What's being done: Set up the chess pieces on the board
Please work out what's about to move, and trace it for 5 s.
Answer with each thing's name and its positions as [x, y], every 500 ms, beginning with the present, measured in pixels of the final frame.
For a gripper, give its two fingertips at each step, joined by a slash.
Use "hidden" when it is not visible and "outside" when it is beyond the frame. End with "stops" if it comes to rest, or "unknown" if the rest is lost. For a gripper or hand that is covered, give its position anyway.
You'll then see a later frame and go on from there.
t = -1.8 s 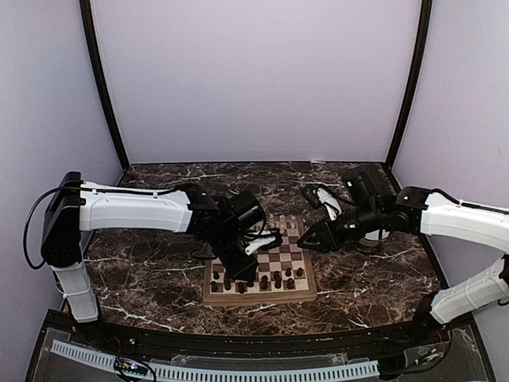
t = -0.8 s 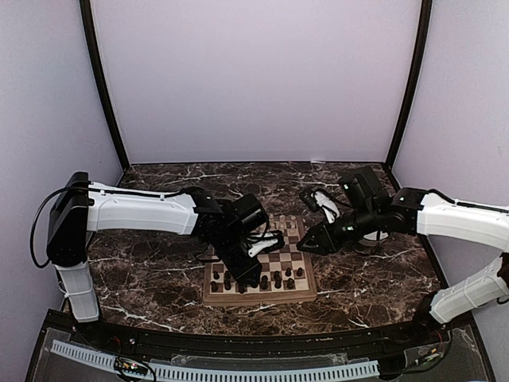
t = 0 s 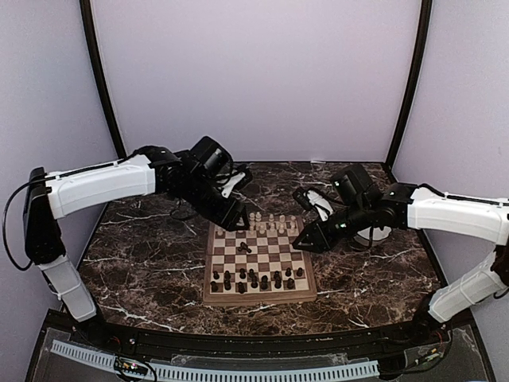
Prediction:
robot's left gripper: [232, 220]/[248, 228] [206, 203]/[234, 208] [192, 180]/[211, 183] [207, 220]/[220, 221] [234, 230]/[245, 233] [235, 240]/[246, 245] [236, 240]/[246, 243] [211, 220]/[224, 222] [191, 225]/[205, 225] stops
robot's right gripper: [294, 245]/[302, 240] [296, 225]/[303, 219] [291, 218]/[301, 211] [269, 254]/[277, 245] [270, 256]/[278, 247] [279, 255]/[287, 246] [279, 254]/[287, 245] [261, 252]/[270, 243] [245, 249]/[254, 241] [244, 251]/[251, 245] [248, 250]/[250, 248]

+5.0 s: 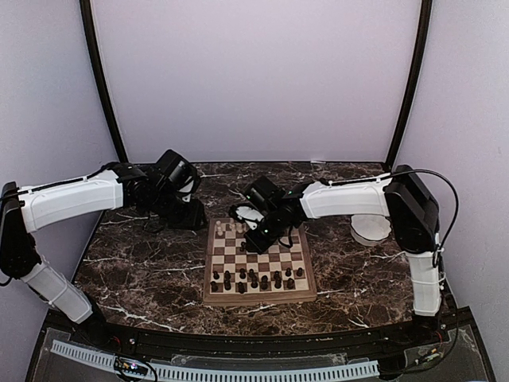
black pawn: [245, 247] [248, 228] [251, 230] [253, 232] [254, 233] [257, 237] [262, 242] [262, 243] [261, 241] [259, 239] [263, 241]
robot's left gripper: [193, 224]/[206, 225] [213, 225]/[226, 225] [230, 230]/[240, 229] [246, 228]/[254, 225] [251, 227]/[255, 225] [246, 231]/[248, 230] [235, 253]/[239, 252] [234, 248]/[243, 247] [246, 235]/[254, 230] [249, 238]/[256, 231] [252, 239]/[255, 235]
robot's right gripper: [248, 249]/[250, 248] [250, 230]/[252, 228] [255, 240]/[257, 238] [255, 235]/[256, 233] [256, 237]/[257, 235] [260, 242]/[262, 241] [266, 248]/[267, 246] [266, 249]/[267, 247] [261, 243]/[263, 241] stops

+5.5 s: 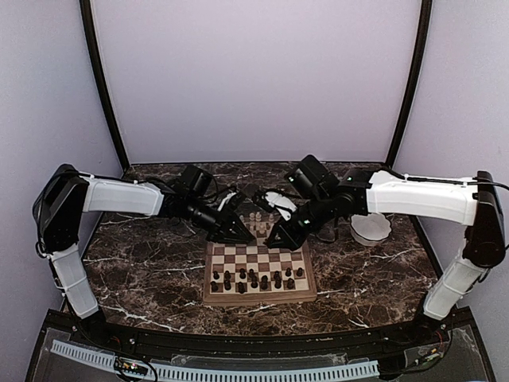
black pawn: [266, 243] [271, 244] [271, 244] [266, 240] [249, 232] [245, 234] [245, 234] [245, 233] [245, 233] [245, 228] [250, 206]
robot's left gripper: [249, 241]/[251, 239] [210, 240]/[213, 240] [183, 271]/[191, 272] [194, 244]/[207, 244] [229, 241]/[236, 235] [237, 242]/[242, 233] [243, 234]/[246, 227] [245, 233]/[246, 228] [245, 234]/[246, 229] [245, 229]/[245, 226] [246, 210]/[246, 206]
robot's right gripper: [268, 245]/[270, 244] [272, 246]/[274, 245] [272, 247]/[274, 246] [270, 245]/[272, 243] [248, 235]/[250, 233] [246, 235]/[248, 233] [245, 238]/[247, 234] [247, 236]/[248, 233] [247, 235]/[249, 232] [245, 232]/[253, 222] [262, 205]/[272, 202]

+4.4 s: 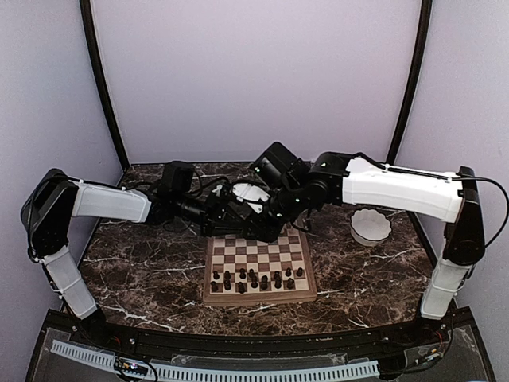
black pawn: [244, 231] [250, 206] [250, 206] [250, 205] [252, 205] [252, 213] [248, 240] [261, 259] [265, 271] stops
robot's left gripper: [245, 231]/[246, 227] [245, 211]/[245, 208] [247, 206]/[246, 203] [246, 207]/[246, 203] [247, 208]/[246, 204] [241, 205]/[243, 196] [215, 215]/[223, 210] [206, 215]/[214, 211] [203, 217]/[212, 213] [201, 220]/[210, 216] [201, 221]/[210, 218]
robot's right gripper: [245, 235]/[251, 226] [266, 199]/[275, 195] [253, 209]/[261, 208] [250, 209]/[255, 209] [252, 208]/[253, 208] [259, 201]/[261, 201] [248, 236]/[249, 235] [264, 260]/[266, 258] [267, 271]/[269, 270] [266, 275]/[269, 273] [264, 275]/[270, 270]

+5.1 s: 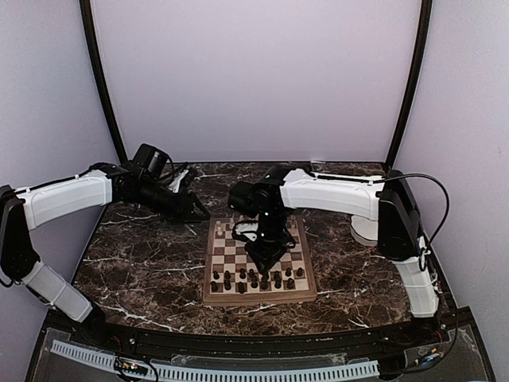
black pawn: [243, 273] [243, 273] [243, 273] [243, 273] [245, 266] [248, 258] hidden hidden [291, 264] stops
small black chess piece: [300, 272] [300, 272] [300, 272] [300, 272] [300, 272] [300, 272] hidden hidden hidden [330, 254] [330, 254]
robot's left gripper: [201, 220]/[210, 218] [225, 241]/[233, 247] [232, 258]/[240, 265] [238, 267]/[244, 273] [241, 269]/[244, 271] [267, 242]/[270, 245] [313, 271]/[315, 274] [306, 282]/[307, 284] [311, 274]/[313, 277] [280, 206]/[291, 213] [259, 216]/[271, 221]
robot's right gripper: [262, 273]/[269, 267] [282, 238]/[290, 233] [298, 229]/[307, 225] [302, 228]/[312, 224] [305, 230]/[314, 226] [321, 221]/[332, 218] [348, 215]/[359, 215] [348, 218]/[360, 218] [348, 225]/[359, 224] [343, 246]/[355, 244] [324, 247]/[336, 244]

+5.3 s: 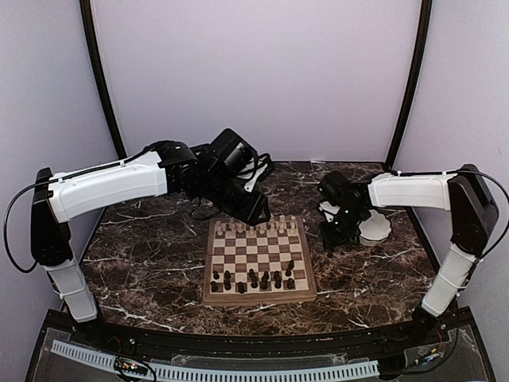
small black chess piece: [330, 254] [330, 253] [329, 254] [302, 268] [299, 279] stops
robot's left gripper: [256, 213]/[268, 218] [254, 212]/[266, 217] [254, 211]/[266, 216] [243, 209]/[255, 214] [233, 206]/[246, 210] stops
robot's right gripper: [325, 247]/[333, 244] [327, 250]/[332, 249] [329, 248]/[333, 247] [301, 263]/[304, 261] [296, 276]/[299, 274] [297, 277]/[300, 275] [293, 274]/[300, 269] [292, 258]/[298, 254] [286, 255]/[291, 252] [290, 262]/[293, 260] [297, 268]/[301, 266]

